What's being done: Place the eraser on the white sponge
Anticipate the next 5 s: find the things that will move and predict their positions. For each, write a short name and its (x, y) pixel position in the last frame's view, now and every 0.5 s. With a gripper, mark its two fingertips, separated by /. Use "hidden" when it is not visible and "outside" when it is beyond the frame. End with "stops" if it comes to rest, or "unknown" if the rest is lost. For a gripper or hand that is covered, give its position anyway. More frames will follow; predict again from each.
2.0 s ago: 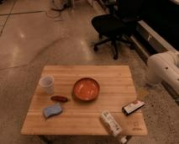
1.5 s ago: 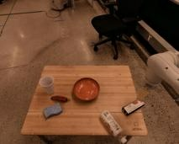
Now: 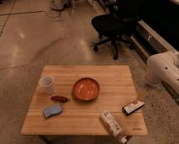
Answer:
robot's right gripper: (142, 85)/(137, 101) (137, 85)/(139, 102) (134, 85)/(142, 102) (134, 86)/(142, 103) (134, 86)/(142, 103) (136, 88)/(144, 105) (135, 94)/(143, 111) (130, 99)/(138, 115) (129, 98)/(137, 115) (130, 100)/(137, 114) (134, 107)/(136, 111)

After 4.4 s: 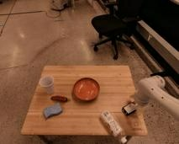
black and white eraser: (133, 108) (133, 108) (132, 109) (131, 111) (130, 113) (129, 114) (125, 111) (112, 107) (98, 104) (86, 102) (76, 104)
robot's right gripper: (129, 98)/(137, 114) (134, 106)/(136, 112) (133, 109)/(134, 110) (133, 112)/(133, 113) (131, 116)/(131, 117) (131, 116)/(131, 117) (127, 113)/(127, 114) (112, 109)/(113, 110) (99, 107)/(99, 108) (87, 105)/(87, 106) (77, 108)/(77, 110)

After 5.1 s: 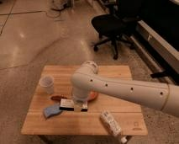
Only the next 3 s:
black and white eraser: (74, 105) (63, 106) (55, 107) (49, 106) (50, 107) (51, 108) (52, 108)
robot's right gripper: (76, 109)/(76, 110) (64, 110)/(64, 111) (55, 110)/(55, 111) (52, 109)/(52, 110) (52, 104)/(51, 114) (53, 99)/(51, 117) (56, 98)/(55, 116)

